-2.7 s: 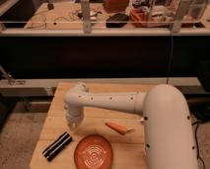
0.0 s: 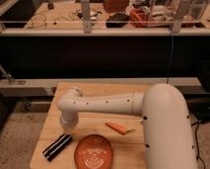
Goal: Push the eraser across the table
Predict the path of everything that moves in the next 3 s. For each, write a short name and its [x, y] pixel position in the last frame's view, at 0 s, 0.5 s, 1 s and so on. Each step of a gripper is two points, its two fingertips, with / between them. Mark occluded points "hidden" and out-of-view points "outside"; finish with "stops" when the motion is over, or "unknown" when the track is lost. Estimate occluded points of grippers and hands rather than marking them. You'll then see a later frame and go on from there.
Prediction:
black eraser with white stripes: [57, 147] [57, 147] [57, 147] [56, 148] [48, 154] [41, 160] [37, 164]
robot's right gripper: [67, 132]/[66, 132] [69, 132]/[68, 132] [72, 131]/[70, 132] [70, 134]/[68, 134] [61, 138]/[60, 139] [53, 146]/[52, 147] [47, 151]/[46, 152]

